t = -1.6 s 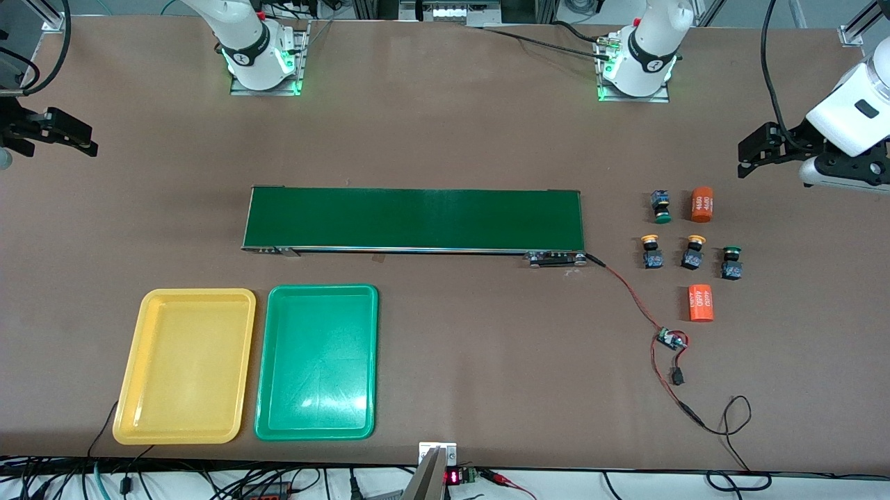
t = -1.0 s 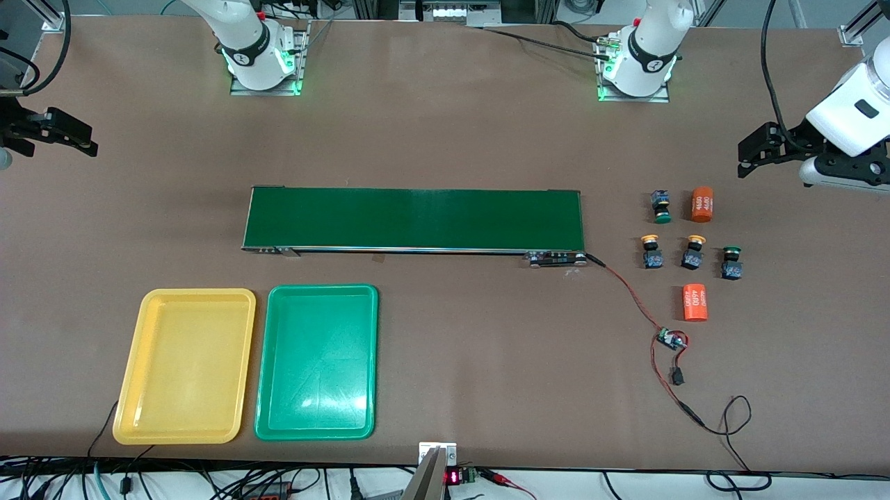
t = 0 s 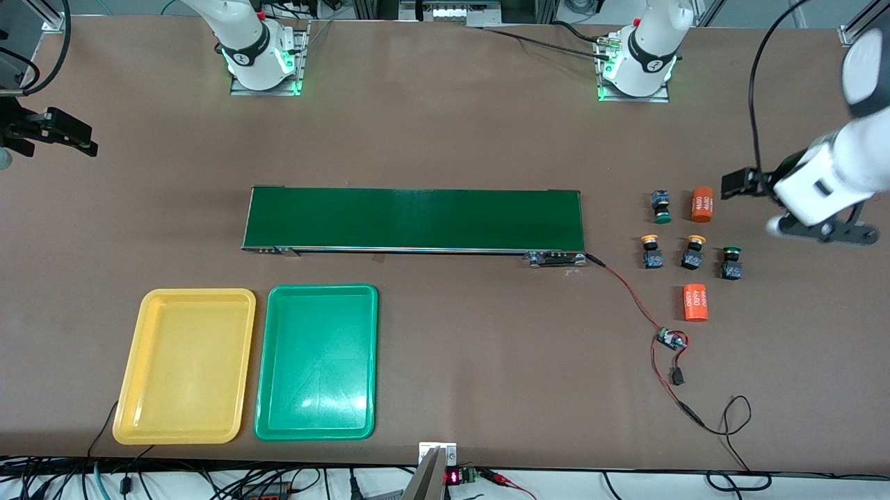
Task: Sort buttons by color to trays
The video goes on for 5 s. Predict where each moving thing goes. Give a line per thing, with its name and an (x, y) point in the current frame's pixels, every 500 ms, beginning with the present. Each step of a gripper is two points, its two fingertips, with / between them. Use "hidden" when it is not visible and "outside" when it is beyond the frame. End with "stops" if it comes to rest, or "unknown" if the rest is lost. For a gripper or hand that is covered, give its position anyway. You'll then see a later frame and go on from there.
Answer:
orange cylinder: (694, 301) (694, 301) (694, 301) (692, 299) (690, 297) hidden hidden hidden (553, 218) (546, 217) (534, 214)
robot's left gripper: (723, 195)/(775, 202) (705, 258)/(749, 262) (682, 292)/(720, 294) (674, 299)/(710, 301) (678, 291)/(697, 293) (640, 234)/(661, 241) (590, 210)/(602, 228) (572, 212)/(575, 232) (559, 205)/(561, 233) (601, 193)/(618, 230) (619, 211)/(660, 226)

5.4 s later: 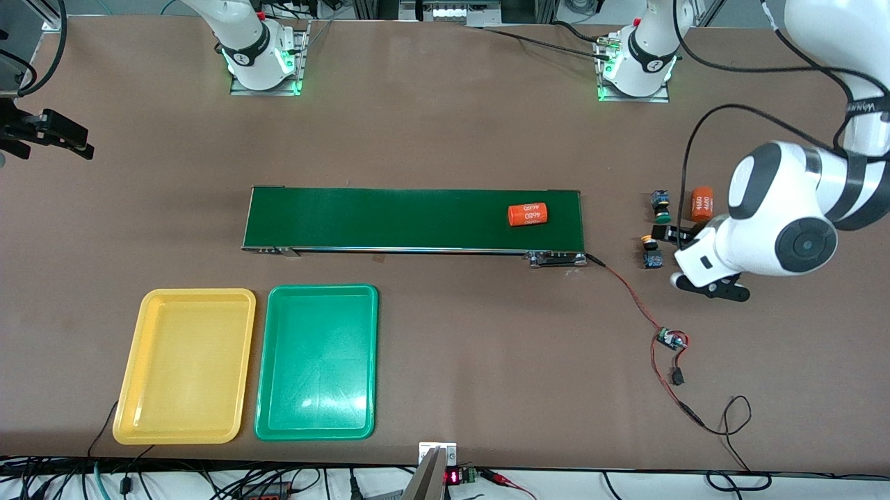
orange cylinder: (527, 214) (519, 214) (509, 214) (500, 214) (491, 214) (483, 214) (474, 214) (466, 214) (458, 214) (450, 214) (442, 214)
yellow push button: (651, 251) (651, 251) (651, 251) (652, 250) (646, 243) (594, 216) (554, 213) (546, 215) (538, 215) (530, 215) (521, 215)
robot's left gripper: (657, 234)/(700, 242) (648, 249)/(688, 251) (635, 257)/(670, 258) (634, 253)/(657, 253) (644, 245)/(661, 245) (585, 213)/(602, 217) (547, 215)/(563, 218) (539, 216)/(569, 222) (589, 221)/(632, 223) (679, 242)/(722, 246) (680, 251)/(719, 257)

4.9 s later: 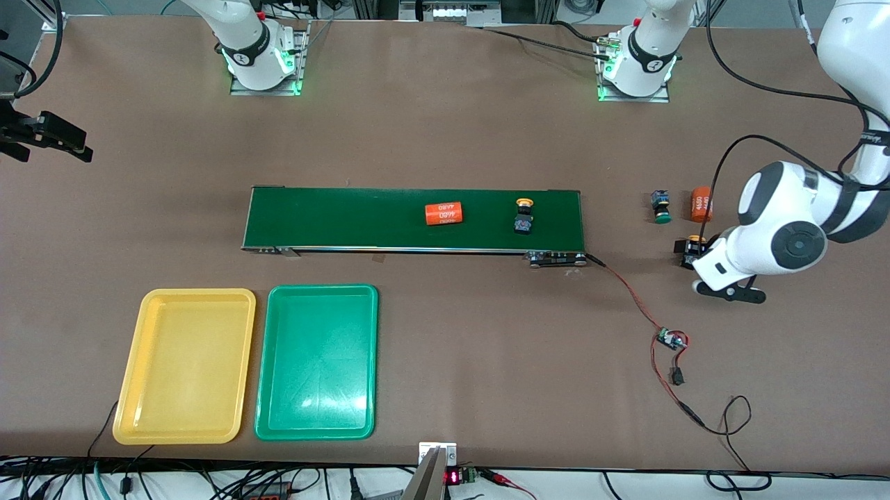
orange cylinder: (444, 214) (437, 214) (429, 213) (421, 213) (413, 212) (405, 212) (396, 212) (388, 212) (380, 212) (372, 212) (364, 212)
yellow push button: (523, 215) (516, 215) (508, 215) (501, 215) (493, 215) (485, 215) (477, 215) (469, 215) (461, 215) (453, 215) (444, 215)
yellow push button: (693, 251) (693, 251) (690, 247) (688, 242) (646, 230) (574, 211) (556, 213) (538, 214) (531, 214) (522, 214) (514, 214)
robot's left gripper: (682, 250)/(723, 256) (681, 255)/(719, 264) (675, 259)/(699, 265) (679, 256)/(695, 261) (639, 232)/(655, 239) (561, 223)/(577, 228) (533, 223)/(552, 227) (548, 229)/(587, 235) (621, 221)/(666, 227) (675, 219)/(715, 224) (679, 209)/(716, 216)
robot's right gripper: (29, 156)/(88, 157) (29, 156)/(88, 157) (30, 156)/(88, 157) (28, 159)/(87, 160) (29, 165)/(88, 166) (54, 188)/(108, 187) (40, 191)/(93, 193) (53, 188)/(107, 188) (67, 191)/(121, 189) (95, 201)/(146, 197) (220, 239)/(266, 232)

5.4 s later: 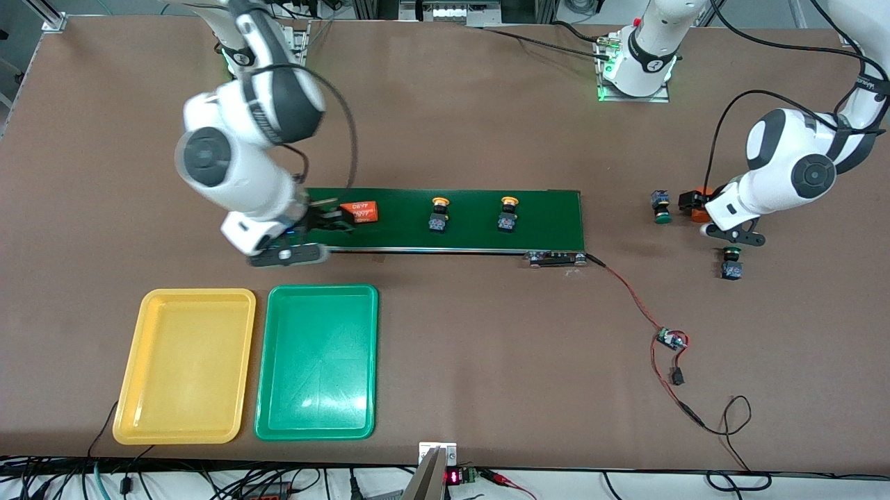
orange cylinder: (359, 212) hidden (342, 212) (334, 212) (326, 212) (318, 212) (310, 211) (302, 211) (294, 211) (286, 211) (278, 211)
yellow push button: (438, 215) (431, 215) (423, 215) hidden hidden (348, 250) (248, 292) (226, 316) (224, 324) stops
yellow push button: (508, 214) (499, 214) (491, 214) (483, 213) (475, 212) (467, 212) (459, 212) (451, 212) (443, 212) (435, 212) (427, 212)
orange cylinder: (702, 204) (702, 204) (702, 204) (702, 204) hidden (615, 210) (549, 210) (538, 213) (529, 216) (520, 217) (511, 214)
robot's left gripper: (682, 207)/(717, 214) (688, 205)/(724, 214) (687, 203)/(715, 211) (690, 206)/(708, 213) (670, 208)/(688, 221) (586, 199)/(594, 218) (545, 200)/(550, 219) (534, 198)/(541, 226) (572, 203)/(588, 239) (639, 212)/(675, 240) (670, 210)/(713, 227)
robot's right gripper: (304, 237)/(346, 232) (376, 229)/(416, 230) (396, 223)/(435, 224) (394, 227)/(425, 228) (401, 231)/(418, 232) (329, 268)/(346, 273) (233, 306)/(251, 310) (210, 332)/(227, 333) (194, 339)/(228, 339) (228, 302)/(270, 299) (341, 239)/(382, 244)

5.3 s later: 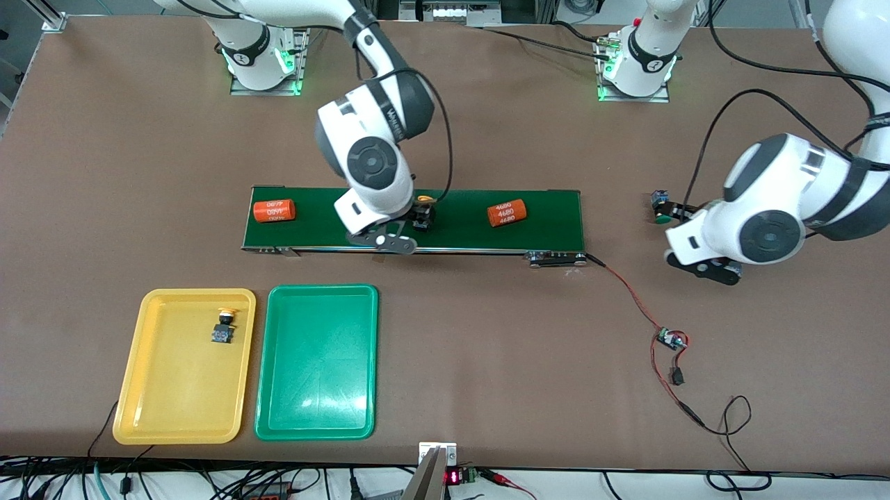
orange cylinder: (274, 211) (266, 210) (259, 210) (250, 210) (228, 217) (206, 226) hidden hidden hidden (206, 226) (206, 226)
yellow push button: (423, 212) hidden hidden hidden hidden hidden (218, 304) (208, 318) (198, 331) (192, 339) (192, 339)
orange cylinder: (506, 212) (501, 215) (492, 214) (484, 215) (476, 215) (468, 214) (461, 214) (453, 214) (445, 214) (437, 214) (429, 214)
green push button: (661, 207) (661, 207) (661, 207) (661, 207) (661, 207) (655, 208) (630, 210) (592, 212) (554, 215) (529, 217) (521, 217)
robot's left gripper: (675, 211)/(717, 224) (662, 208)/(700, 208) (645, 204)/(680, 203) (644, 206)/(679, 206) (652, 205)/(665, 205) (654, 205)/(666, 206) (605, 214)/(618, 216) (543, 212)/(556, 214) (533, 217)/(565, 221) (580, 224)/(624, 224) (671, 238)/(716, 238)
robot's right gripper: (378, 212)/(418, 220) (384, 204)/(420, 215) (386, 211)/(421, 222) (395, 219)/(412, 224) (376, 239)/(391, 245) (255, 292)/(272, 297) (188, 320)/(207, 320) (169, 339)/(188, 338) (172, 333)/(210, 332) (147, 313)/(192, 311) (181, 298)/(226, 297)

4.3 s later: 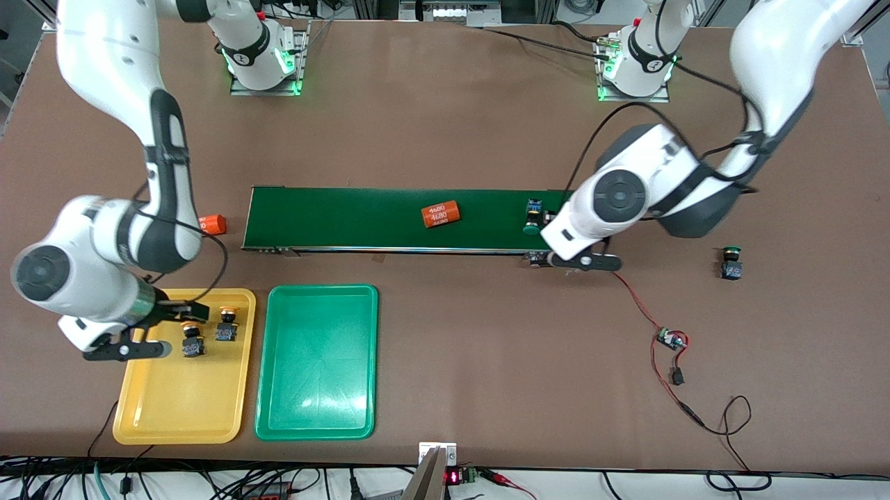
orange cylinder: (441, 214) (432, 214) (424, 214) (416, 214) (408, 214) (400, 214) (393, 214) (384, 214) (376, 214) (369, 214) (362, 214)
green push button: (533, 217) (524, 217) (516, 217) (508, 217) (501, 217) (493, 217) (485, 217) (477, 217) (469, 217) (462, 217) (455, 217)
green push button: (731, 262) (731, 262) (731, 262) (731, 262) (731, 262) (727, 259) (716, 252) (653, 237) hidden hidden (530, 218)
robot's left gripper: (552, 224)/(594, 226) (625, 228)/(671, 226) (702, 254)/(747, 258) (711, 270)/(750, 278) (715, 269)/(752, 278) (716, 267)/(735, 272) (706, 259)/(722, 264) (641, 243)/(657, 250) (546, 227)/(563, 233) (522, 221)/(542, 226) (521, 224)/(558, 229)
robot's right gripper: (155, 320)/(199, 319) (166, 304)/(211, 302) (199, 286)/(244, 286) (208, 267)/(254, 270) (206, 265)/(252, 269) (218, 263)/(265, 266) (214, 262)/(261, 266) (227, 250)/(274, 253) (268, 231)/(315, 233) (295, 221)/(341, 222) (299, 218)/(344, 221)

